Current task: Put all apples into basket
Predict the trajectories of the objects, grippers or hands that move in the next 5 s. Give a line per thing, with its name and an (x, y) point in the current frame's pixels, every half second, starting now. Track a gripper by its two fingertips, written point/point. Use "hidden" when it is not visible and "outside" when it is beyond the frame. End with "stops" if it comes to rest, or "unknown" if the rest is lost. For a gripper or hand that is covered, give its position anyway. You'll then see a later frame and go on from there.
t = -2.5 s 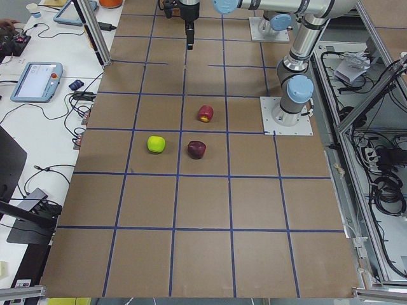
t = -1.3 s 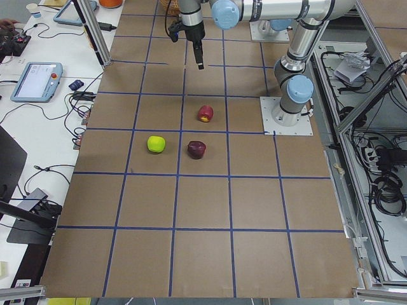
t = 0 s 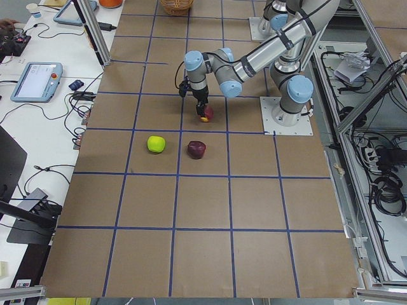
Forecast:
red-yellow apple: (205, 114) (204, 112) (201, 107) (194, 78) (190, 63) (188, 61) (187, 59) stops
robot's left gripper: (203, 117)/(206, 104) (205, 118)/(206, 106) (200, 111)/(200, 102) (193, 82)/(192, 72) (191, 62)/(190, 53) (191, 62)/(191, 52) (181, 66)/(181, 54) (180, 96)/(178, 84) (190, 139)/(188, 124) (196, 152)/(193, 136) (198, 155)/(195, 139)
robot's right gripper: outside outside outside outside outside outside (188, 5)/outside (183, 38)/(185, 30) (184, 56)/(187, 47) (185, 62)/(187, 53) (186, 64)/(187, 56)

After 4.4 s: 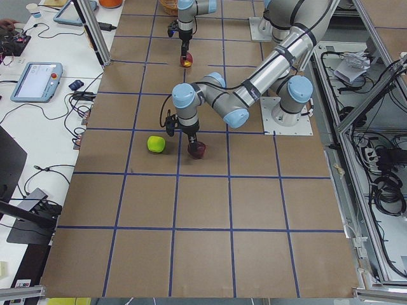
red-yellow apple: (186, 60) (185, 58) (182, 53) (177, 26) hidden hidden hidden hidden hidden hidden hidden
dark red apple: (196, 149) (196, 149) (196, 149) (196, 149) (195, 144) (191, 130) (182, 94) (179, 74) (180, 64) (181, 59) hidden
robot's left gripper: (195, 151)/(193, 135) (197, 154)/(195, 139) (198, 156)/(196, 141) (199, 156)/(197, 141) (201, 154)/(199, 141) (197, 139)/(196, 127) (186, 103)/(186, 91) (180, 70)/(179, 60) (184, 63)/(182, 54) (184, 63)/(181, 52) (169, 72)/(168, 59)
robot's right gripper: (185, 61)/(187, 52) (186, 64)/(188, 56) (182, 58)/(184, 52) (175, 30)/(177, 24) (176, 6)/(175, 0) outside outside outside outside outside (179, 15)/(180, 7)

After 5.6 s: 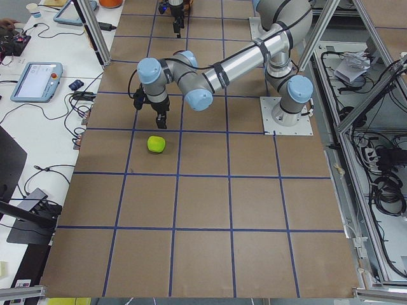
dark red apple: hidden hidden (180, 57) (179, 55) (177, 45) (177, 18) (177, 1) hidden hidden hidden hidden
green apple: (156, 144) (156, 144) (156, 144) (156, 144) (156, 138) (156, 115) (160, 95) (170, 77) (180, 60) (183, 57) (184, 59)
robot's left gripper: (165, 129)/(167, 112) (160, 149)/(164, 132) (157, 151)/(161, 134) (157, 152)/(161, 136) (156, 151)/(160, 138) (153, 133)/(156, 121) (162, 95)/(162, 83) (175, 64)/(174, 54) (186, 59)/(184, 50) (180, 62)/(179, 51) (174, 63)/(175, 51)
robot's right gripper: (179, 40)/(183, 31) (178, 55)/(182, 46) (181, 63)/(184, 54) (181, 65)/(185, 56) (177, 54)/(180, 46) (176, 22)/(178, 15) (183, 2)/outside outside outside (185, 5)/outside (183, 23)/(183, 16)

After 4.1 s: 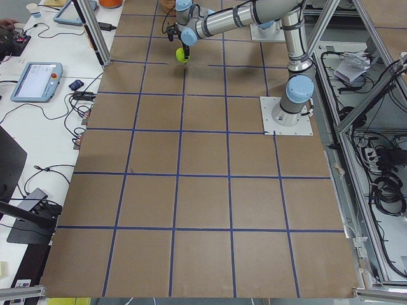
green apple: (182, 55) (183, 58) (184, 59) (184, 59) (184, 59) (184, 60) (183, 54) (180, 41) (177, 32) hidden hidden
robot's left gripper: (186, 60)/(185, 51) (178, 62)/(177, 51) (174, 64)/(176, 52) (182, 59)/(185, 46) (186, 52)/(187, 39) (190, 48)/(190, 34) (192, 48)/(192, 35) (192, 48)/(192, 35) (193, 46)/(192, 33) (194, 46)/(193, 33) (189, 47)/(189, 34)
robot's right gripper: outside (185, 8)/(183, 1) (182, 29)/(183, 21) (181, 43)/(185, 36) (181, 56)/(186, 48) (181, 63)/(185, 54) (182, 67)/(186, 58) (181, 61)/(183, 54) (177, 28)/(178, 21) (182, 4)/outside (183, 1)/outside

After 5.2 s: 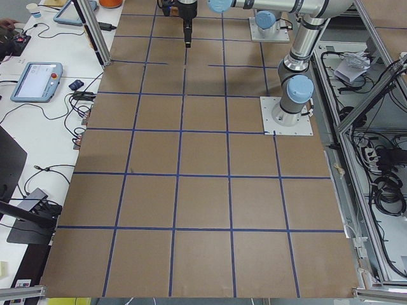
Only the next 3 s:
robot's left gripper: (188, 48)/(188, 35) (188, 48)/(188, 35) (188, 47)/(188, 34) (189, 45)/(189, 32) (195, 45)/(194, 32) (200, 45)/(200, 33) (201, 46)/(200, 33)
robot's right gripper: (183, 1)/outside (183, 0)/outside outside outside outside stops

